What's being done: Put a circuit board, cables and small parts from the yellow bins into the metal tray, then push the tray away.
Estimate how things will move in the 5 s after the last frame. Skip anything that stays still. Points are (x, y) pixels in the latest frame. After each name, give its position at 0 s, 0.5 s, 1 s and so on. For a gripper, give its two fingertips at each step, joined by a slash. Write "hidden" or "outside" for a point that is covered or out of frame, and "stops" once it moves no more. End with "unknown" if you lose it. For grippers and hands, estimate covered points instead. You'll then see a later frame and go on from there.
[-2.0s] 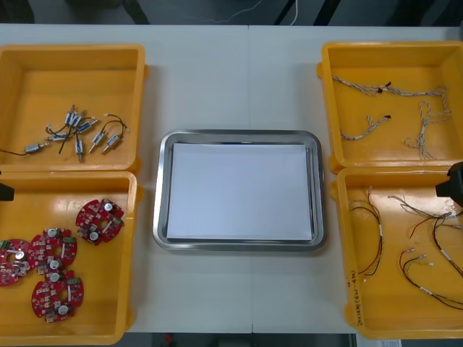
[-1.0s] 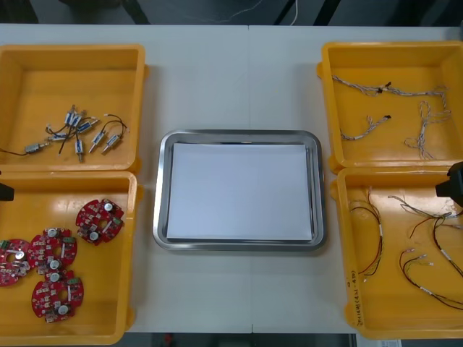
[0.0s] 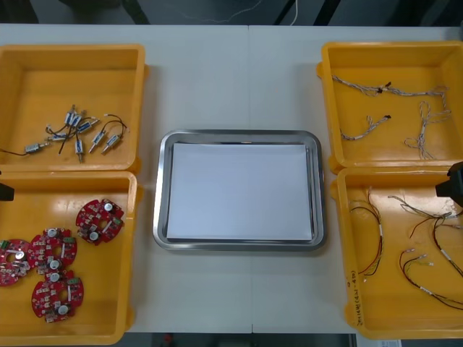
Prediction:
robot's left gripper: (10, 196)/outside (10, 196)/outside (10, 196)/outside (10, 196)/outside (8, 203)/outside (9, 206)/outside outside (19, 221)/outside (33, 225)/(16, 208) (43, 239)/(33, 218) (60, 242)/(54, 219)
robot's right gripper: (437, 192)/outside (437, 192)/outside (437, 192)/outside (437, 192)/outside (438, 192)/outside (447, 192)/outside (458, 236)/outside (453, 252)/outside (439, 263)/outside (439, 275)/(462, 265) (428, 279)/(449, 268)

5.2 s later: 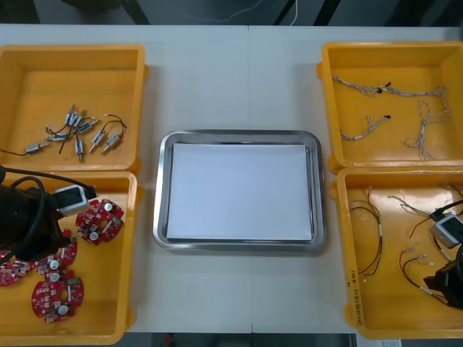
red round circuit board: (52, 251) (52, 251) (52, 251) (52, 251) (52, 251) (54, 254) (56, 256) (55, 256) (42, 242) (25, 230) (8, 221)
red round circuit board: (57, 296) (57, 296) (57, 296) (57, 296) (57, 296) (68, 296) (80, 293) (84, 291) stops
multicoloured wire harness: (430, 283) (430, 283) (430, 283) (430, 283) (430, 283) (430, 283) (431, 281) (433, 278) (435, 275) (448, 259) (462, 240)
robot's left gripper: (70, 242)/(63, 219) (76, 243)/(70, 221) (72, 246)/(67, 224) (76, 246)/(71, 224) (77, 246)/(72, 225) (73, 242)/(71, 232) (72, 239)/(71, 237) (72, 240)/(72, 238) (61, 227)/(61, 225) (37, 207)/(37, 205) (20, 203)/(19, 201)
robot's right gripper: (426, 281)/(445, 269) (415, 282)/(434, 270) (409, 284)/(427, 271) (414, 289)/(432, 276) (413, 290)/(431, 277) (412, 290)/(431, 277) (413, 289)/(432, 277) (419, 283)/(421, 282) (422, 278)/(423, 277) (437, 272)/(438, 271) outside

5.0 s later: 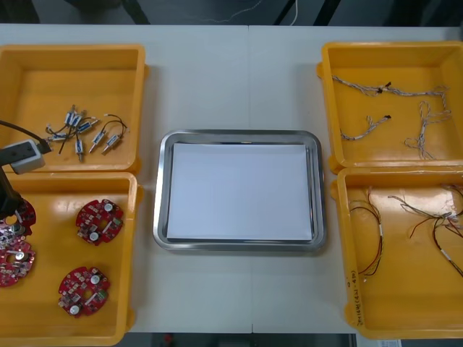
red round circuit board: (8, 221) (21, 232) (51, 231) (98, 223) (145, 216) (182, 214) (194, 217) stops
multicoloured wire harness: (462, 240) (460, 214) (446, 181) (417, 178) (389, 175) (375, 175) stops
robot's left gripper: (20, 203)/(19, 201) (31, 216)/(29, 214) (64, 208)/(63, 206) (107, 203)/(105, 201) (153, 192)/(152, 190) (192, 192)/(191, 190) (202, 200)/(200, 198) (201, 198)/(200, 197) (201, 199)/(200, 198) (202, 202)/(201, 200) (211, 212)/(195, 196)
robot's right gripper: outside outside (438, 183)/(439, 183) (389, 177)/(390, 176) (370, 173)/(370, 172) (366, 174)/(366, 173) (363, 177)/(363, 176) stops

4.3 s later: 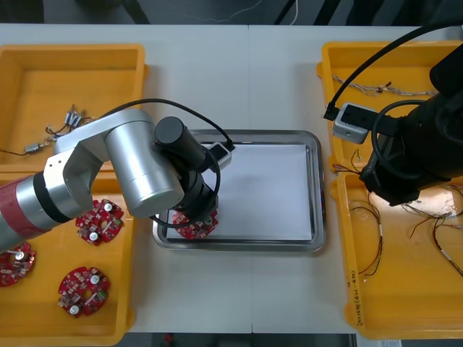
multicoloured wire harness: (373, 177) (373, 177) (373, 177) (366, 178) (356, 179) (320, 174) (300, 177) (281, 190) (277, 197) (278, 207) (278, 211)
robot's left gripper: (203, 200)/(201, 199) (207, 207)/(197, 197) (212, 209)/(196, 194) (197, 186)/(178, 174) (150, 157)/(128, 147) (90, 131)/(64, 127) (49, 138)/(27, 127) (31, 140)/(13, 126) (24, 142)/(10, 126) (22, 140)/(13, 121) (34, 143)/(25, 125)
robot's right gripper: (363, 178)/(363, 177) (363, 178)/(363, 177) (363, 178)/(363, 177) (360, 178)/(361, 178) (342, 179)/(343, 179) (307, 174)/(307, 174) (284, 171)/(284, 170) (262, 191)/(262, 190) (265, 198)/(265, 198) (265, 213)/(265, 212) (267, 223)/(267, 222)

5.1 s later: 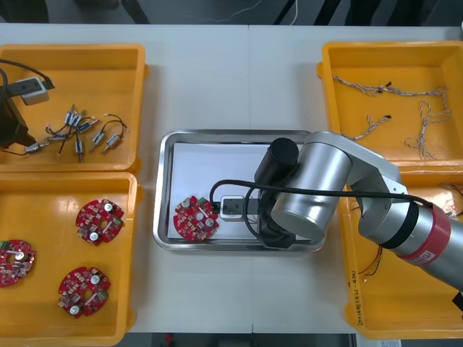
small metal solenoid with wires: (30, 149) (30, 149) (30, 149) (30, 149) (31, 147) (29, 145) (24, 136) (16, 116) hidden (68, 130) (124, 142)
robot's left gripper: (35, 144)/(25, 127) (42, 150)/(32, 134) (45, 156)/(35, 140) (46, 157)/(37, 141) (43, 151)/(41, 147) (44, 148)/(41, 144) (41, 139)/(39, 134) (29, 121)/(24, 116) (31, 128)/(26, 123) (78, 127)/(71, 125) (131, 142)/(125, 139)
robot's right gripper: (266, 223)/(266, 222) (263, 231)/(265, 208) (270, 223)/(276, 200) (278, 176)/(295, 157) (321, 130)/(345, 117) (381, 92)/(408, 88) (418, 85)/(447, 87) (421, 102)/(449, 105) (419, 113)/(446, 117) (409, 112)/(435, 117) (397, 104)/(421, 110)

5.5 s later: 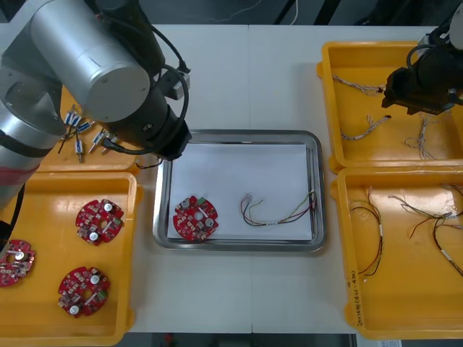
small metal solenoid with wires: (167, 151) (185, 158) hidden hidden hidden hidden (190, 168) stops
white twisted cable: (366, 129) (366, 129) (366, 129) (367, 130) (367, 130) (369, 129) (377, 128) (385, 127) (390, 126) stops
robot's left gripper: (172, 150)/(165, 147) (190, 156)/(184, 153) (194, 162)/(189, 160) (197, 167)/(191, 164) (205, 169)/(186, 161) (206, 166)/(185, 159) (186, 147)/(162, 143) (137, 129)/(111, 127) (100, 106)/(74, 110) (66, 104)/(40, 102) (60, 126)/(35, 124)
robot's right gripper: (383, 107)/(405, 113) (382, 108)/(403, 116) (381, 108)/(399, 120) (378, 117)/(395, 129) (384, 124)/(385, 125) (386, 122)/(387, 122) (404, 114)/(405, 114) (412, 107)/(413, 108) (413, 103)/(414, 104) (404, 98)/(423, 109) (406, 103)/(425, 116)

